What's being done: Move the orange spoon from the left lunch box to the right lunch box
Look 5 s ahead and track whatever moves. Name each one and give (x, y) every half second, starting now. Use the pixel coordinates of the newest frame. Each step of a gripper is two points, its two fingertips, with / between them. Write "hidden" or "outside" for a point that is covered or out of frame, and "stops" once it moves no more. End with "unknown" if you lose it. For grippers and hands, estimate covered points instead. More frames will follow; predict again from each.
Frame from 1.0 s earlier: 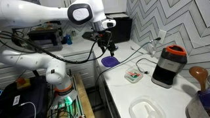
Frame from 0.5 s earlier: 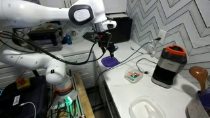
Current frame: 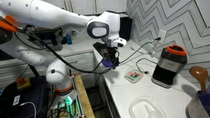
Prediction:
small clear lunch box: (134, 75) (134, 75) (134, 75) (134, 75) (136, 75) (137, 75) (138, 74) stops
gripper: (114, 69)/(108, 62) (123, 75)/(117, 68) (126, 74)/(122, 68) (125, 75)/(123, 72) (127, 74)/(126, 72) (128, 74)/(126, 71) (128, 71)/(128, 71) (128, 59)/(128, 59) (126, 64)/(123, 60) (128, 67)/(124, 60) (132, 71)/(129, 65)

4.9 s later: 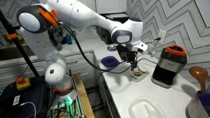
orange spoon: (137, 73) (137, 73) (137, 73) (137, 73) (137, 72) (139, 69) (140, 62) (134, 75) (135, 86) (143, 95) (150, 102)
gripper: (132, 70)/(128, 63) (135, 75)/(134, 71) (139, 74)/(137, 69) (135, 73)/(133, 70) (132, 74)/(131, 73) (134, 72)/(134, 71) (136, 63)/(136, 62) (127, 77)/(127, 76) (126, 82)/(127, 81) (136, 93)/(136, 92) (144, 99)/(145, 99)

